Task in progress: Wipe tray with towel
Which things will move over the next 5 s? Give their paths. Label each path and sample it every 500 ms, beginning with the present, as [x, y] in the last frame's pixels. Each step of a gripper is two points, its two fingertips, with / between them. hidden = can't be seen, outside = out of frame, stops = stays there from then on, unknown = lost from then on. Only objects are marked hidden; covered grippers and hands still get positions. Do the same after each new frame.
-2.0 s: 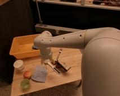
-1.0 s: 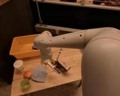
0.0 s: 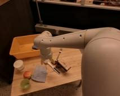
robot's right gripper: [42, 63]/[53, 62] [42, 63]/[53, 62] [42, 65]/[53, 61] [43, 68]/[50, 60] [45, 69]/[49, 59] [45, 69]/[49, 59] [46, 69]/[49, 59] [43, 68]/[44, 57] [40, 65]/[41, 56] [40, 72]/[39, 62] [38, 74]/[35, 64]

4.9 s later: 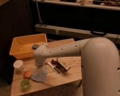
blue-gray towel: [40, 74] [40, 74] [40, 75] [39, 74] [39, 72] [37, 63] [32, 51] [29, 44] [31, 43] [33, 43] [34, 43]
robot's right gripper: [38, 74]/[36, 63] [38, 76]/[35, 67] [38, 77]/[36, 68] [38, 75]/[37, 70] [37, 71]/[37, 70] [35, 63]/[35, 62] [30, 48]/[30, 47] [26, 42]/[26, 41] [27, 41]/[27, 41] [32, 41]/[32, 40] [32, 40]/[32, 39]

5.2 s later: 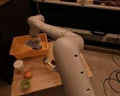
blue-gray towel: [34, 43] [34, 45] [35, 44] [33, 43] [28, 44] [27, 46] [33, 46] [35, 44] [34, 42] [31, 42] [25, 46]
robot's right gripper: [31, 41]/[31, 40] [32, 43]/[32, 42] [34, 42]/[34, 41] [32, 40]/[32, 40] [24, 42]/[24, 42] [24, 44]/[24, 44] [30, 44]/[30, 44] [33, 42]/[33, 41] [32, 40]/[32, 40] [29, 40]/[29, 40] [21, 44]/[21, 44]

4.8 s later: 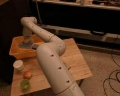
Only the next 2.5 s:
blue-gray towel: [26, 44] [24, 48] [31, 46] [37, 44] [35, 43] [30, 42]
robot's right gripper: [24, 43]/[24, 42] [22, 46]/[21, 45] [31, 44]/[31, 44] [37, 41]/[37, 40] [35, 38]/[35, 38] [28, 40]/[28, 40]

